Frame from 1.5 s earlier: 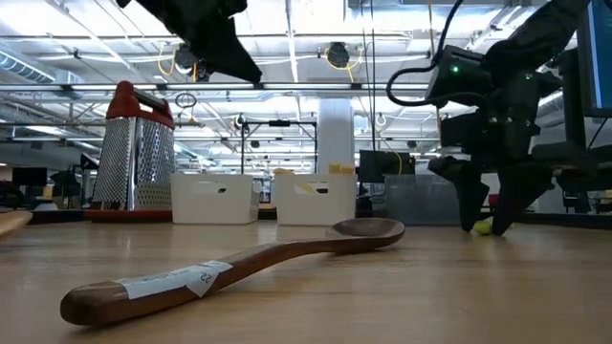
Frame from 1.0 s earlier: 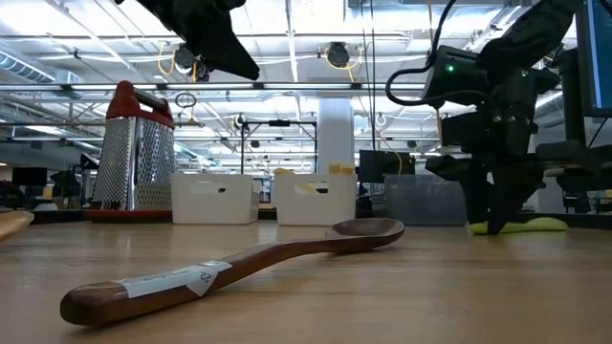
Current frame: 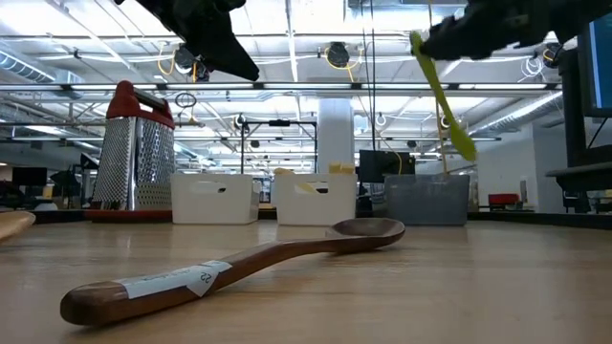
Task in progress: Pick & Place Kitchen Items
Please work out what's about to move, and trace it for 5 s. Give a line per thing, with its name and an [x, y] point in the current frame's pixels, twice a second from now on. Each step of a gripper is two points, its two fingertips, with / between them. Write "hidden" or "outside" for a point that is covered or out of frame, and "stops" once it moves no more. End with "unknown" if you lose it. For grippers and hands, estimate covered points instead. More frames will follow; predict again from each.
green plastic spoon: [444, 100] [434, 133] [425, 165] [419, 186] [416, 191] [414, 195] stops
light wooden spoon: [11, 225] [11, 225] [11, 225] [11, 225] [11, 225] [11, 225] [11, 225] [11, 225] [11, 225] [10, 225] [65, 194]
robot's left gripper: [259, 77]/[258, 72] [259, 77]/[258, 72] [259, 77]/[258, 72] [259, 77]/[258, 72] [259, 77]/[258, 72] [221, 106]/[226, 97] [140, 126]/[152, 115] outside outside outside outside
robot's right gripper: [422, 46]/[418, 48] [388, 69]/[387, 66] [390, 145]/[389, 141] [388, 159]/[386, 153] [382, 147]/[379, 138] [370, 107]/[367, 100] [371, 101]/[366, 94] [369, 96]/[365, 90] stops

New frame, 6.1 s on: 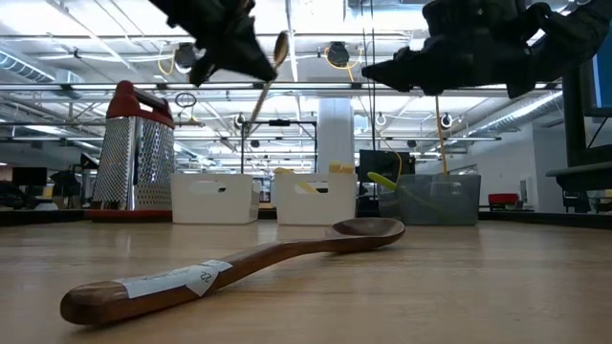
light wooden spoon: [268, 81] [321, 48] [331, 50] [337, 55] [344, 61] [375, 82] [412, 111] [435, 135] [448, 157] [440, 180] [433, 197]
robot's left gripper: [275, 76]/[276, 76] [324, 35]/[324, 34] [332, 31]/[332, 31] [331, 38]/[332, 36] [328, 48]/[330, 44] [319, 70]/[322, 67] [315, 79]/[318, 77] stops
robot's right gripper: [377, 69]/[367, 72] [338, 63]/[340, 75] [324, 71]/[326, 77] [325, 78]/[325, 79] [344, 90]/[345, 90] [388, 107]/[389, 107] [426, 128]/[427, 128] [450, 153]/[451, 154] [457, 152]/[460, 154] [436, 148]/[440, 151] [429, 144]/[436, 152]

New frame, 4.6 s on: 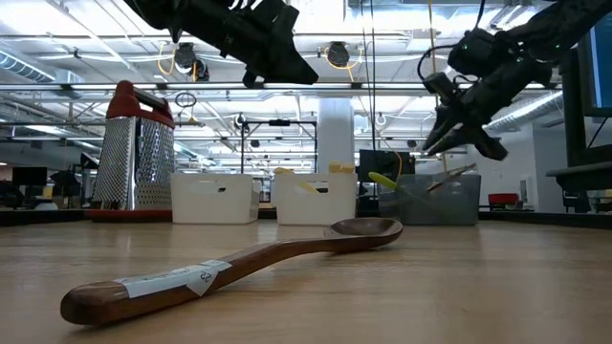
light wooden spoon: [438, 184] [432, 201] stops
red plastic spoon: hidden hidden hidden hidden hidden hidden hidden hidden hidden [574, 68] [470, 65]
robot's left gripper: [315, 79]/[318, 77] [315, 79]/[318, 77] [312, 85]/[316, 82] [312, 85]/[316, 82] [312, 86]/[315, 82] [307, 96]/[310, 93] [300, 108]/[303, 105] stops
robot's right gripper: [428, 142]/[432, 146] [427, 141]/[434, 150] [423, 83]/[416, 98] [484, 49]/[456, 63] outside outside outside outside outside outside [451, 71]/[446, 67]

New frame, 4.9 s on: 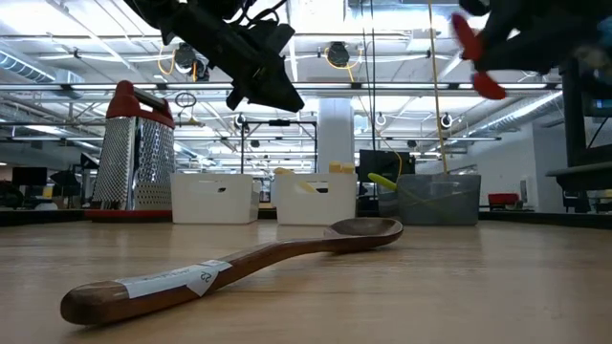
red plastic spoon: [477, 59] [441, 88] [414, 117] [411, 147] [412, 168] [406, 190] [405, 194] stops
robot's left gripper: [300, 108]/[304, 105] [301, 107]/[304, 104] [309, 93]/[312, 89] [309, 92]/[312, 90] [309, 92]/[312, 90] [309, 92]/[312, 90] [309, 92]/[312, 90] [315, 87]/[318, 82] [317, 73]/[319, 66] [298, 166]/[306, 148] [313, 196]/[321, 179]
robot's right gripper: [469, 60]/[464, 56] [422, 84]/[419, 81] [411, 116]/[409, 114] [408, 139]/[406, 137] [409, 162]/[407, 159] [410, 170]/[407, 166] [402, 131]/[400, 127] [400, 75]/[396, 77] [403, 59]/[393, 64] [405, 55]/[392, 61] [407, 62]/[393, 68]

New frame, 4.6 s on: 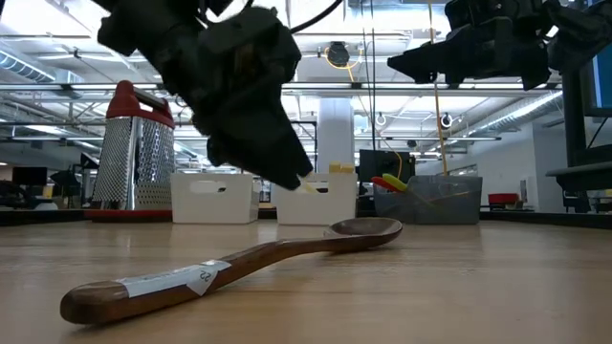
dark wooden spoon with label: [244, 263] [234, 261] [229, 254] [245, 235] [268, 215] [324, 148] [326, 146] [345, 121] [368, 91] [379, 64] [379, 60]
robot's left gripper: [296, 181]/[304, 166] [321, 199]/[330, 186] [250, 269]/[249, 283] [201, 251]/[196, 256] [236, 218]/[234, 220] [302, 152]/[302, 154] [308, 151]/[309, 152] [335, 144]/[337, 144] [366, 99]/[368, 97] [380, 62]/[382, 59] [378, 63]/[380, 60]
robot's right gripper: [405, 55]/[392, 61] [408, 64]/[394, 70] [408, 66]/[394, 72] [409, 68]/[395, 74] [414, 82]/[401, 94] [414, 103]/[400, 111] [409, 107]/[398, 104] [407, 113]/[398, 103] [396, 106]/[399, 109] [366, 78]/[372, 88] [365, 84]/[367, 88]

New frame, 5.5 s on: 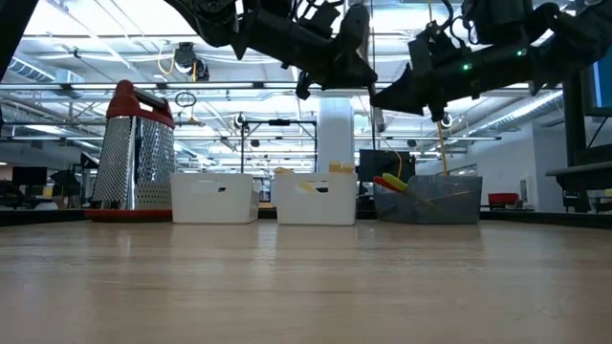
dark wooden spoon with label: [370, 72] [391, 85] [433, 130] [454, 160] [450, 177] [449, 182] [448, 183] stops
robot's left gripper: [369, 84]/[373, 81] [352, 110]/[362, 105] [344, 122]/[354, 118] [345, 121]/[355, 117] [345, 121]/[355, 117] [344, 119]/[353, 116] [307, 92]/[308, 91] [253, 44]/[253, 43] [190, 47]/[190, 47] [161, 51]/[161, 50] [159, 66]/[160, 66]
robot's right gripper: [376, 99]/[378, 101] [414, 105]/[415, 106] [462, 137]/[464, 139] [476, 152]/[479, 155] [474, 152]/[481, 158] [444, 116]/[451, 127] [446, 97]/[447, 98] [458, 69]/[458, 69] [470, 53]/[470, 53] [481, 50]/[481, 50] [477, 51]/[477, 51]

